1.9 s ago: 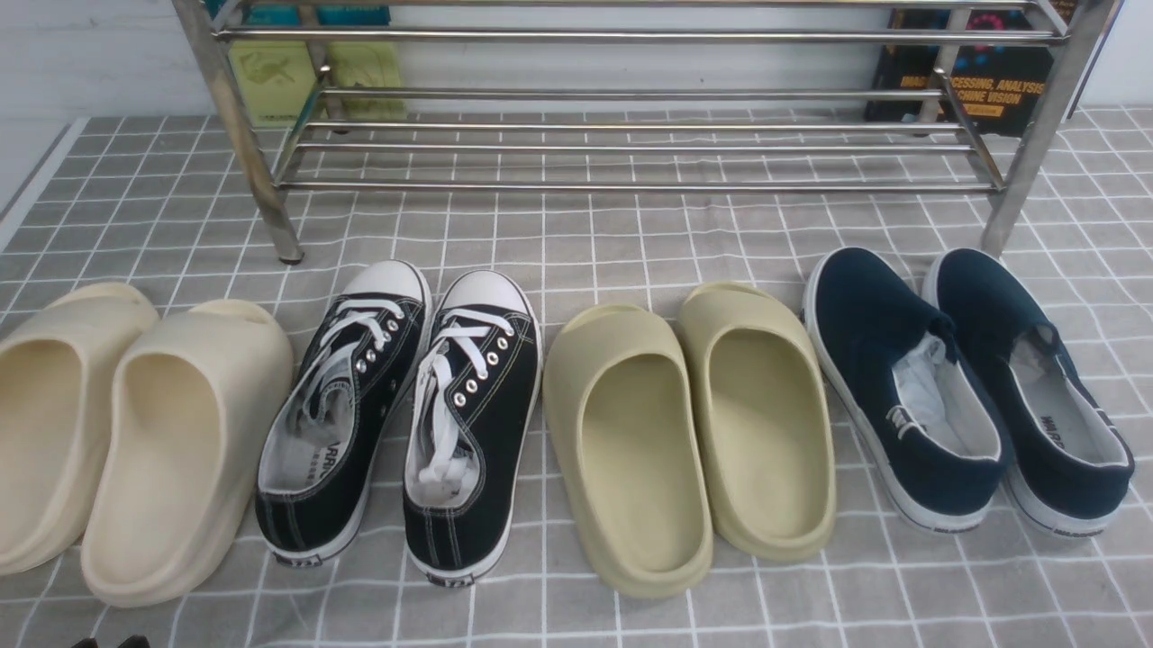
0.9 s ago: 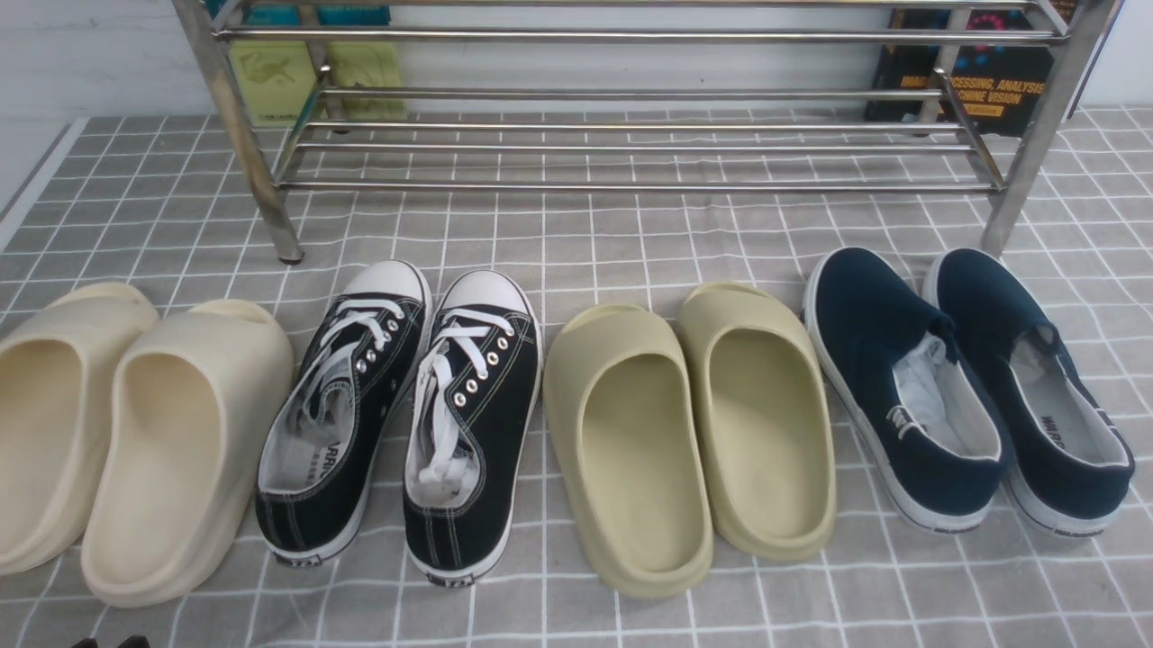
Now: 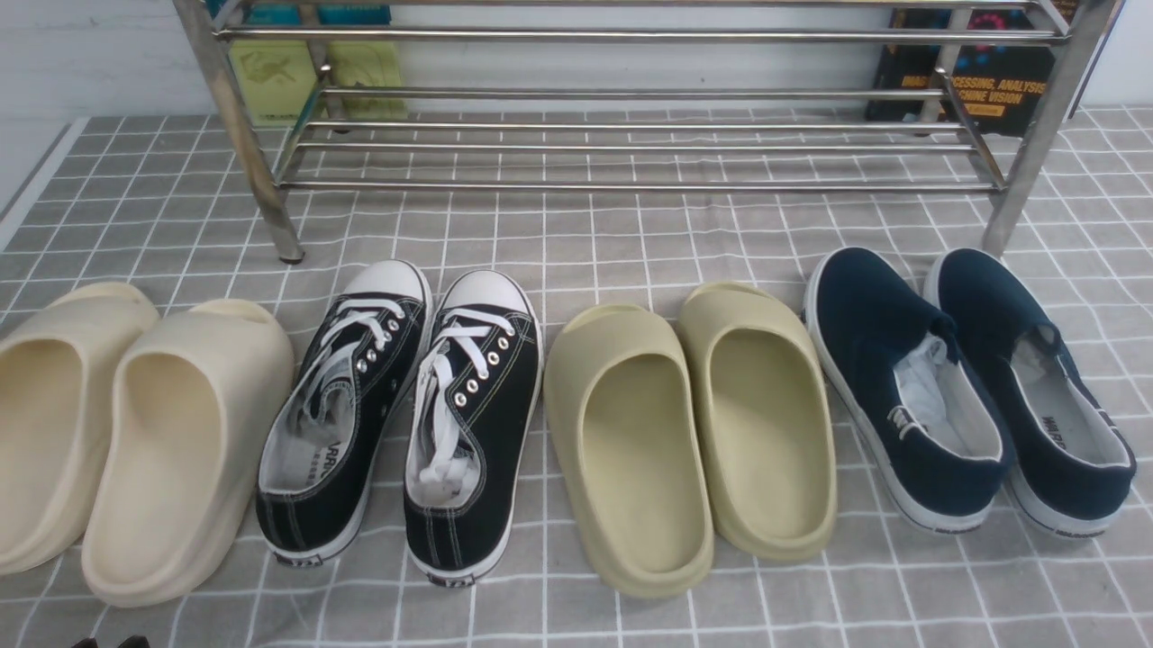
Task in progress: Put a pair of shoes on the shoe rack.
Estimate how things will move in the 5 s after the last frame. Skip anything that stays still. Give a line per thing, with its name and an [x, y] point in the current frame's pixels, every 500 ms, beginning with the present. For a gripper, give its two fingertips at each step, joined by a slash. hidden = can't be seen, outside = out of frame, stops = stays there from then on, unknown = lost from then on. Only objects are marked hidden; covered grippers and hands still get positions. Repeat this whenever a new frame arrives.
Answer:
navy slip-on shoe: [906, 387] [906, 387] [906, 387] [906, 387] [906, 387] [920, 333] [880, 245] [805, 158] [801, 147] [805, 142] [805, 139]
right gripper: outside outside [1094, 266]/[1074, 155] [1097, 299]/[1092, 261] [888, 430]/[906, 394] [895, 371]/[911, 348] [854, 279]/[867, 265] [779, 187]/[792, 175] [764, 167]/[778, 157] [769, 164]/[789, 151] [767, 157]/[805, 139]

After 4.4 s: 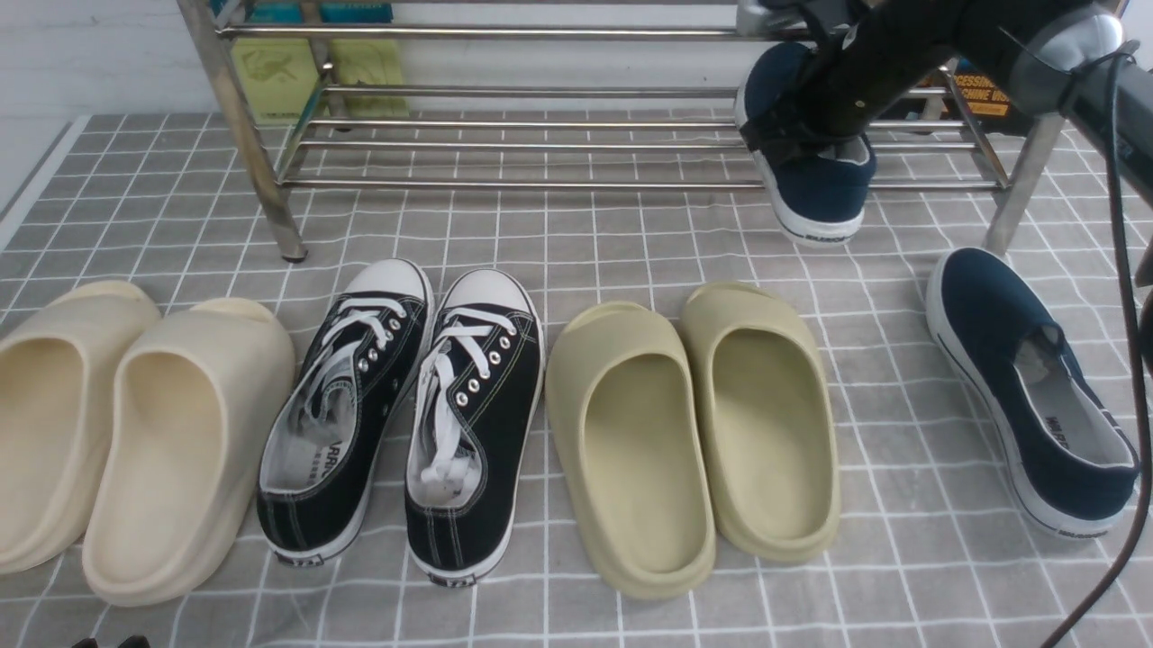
navy slip-on shoe: [1031, 391] [1031, 391] [1031, 391] [1031, 391] [1045, 365] [992, 216] [935, 149] [921, 139] stops
right gripper: [769, 166]/[786, 153] [768, 158]/[802, 141] [845, 250]/[886, 232] [942, 367]/[986, 348] [1025, 413]/[1052, 398] [969, 257]/[985, 246] [907, 175]/[924, 167] [897, 118]/[926, 121] outside outside outside

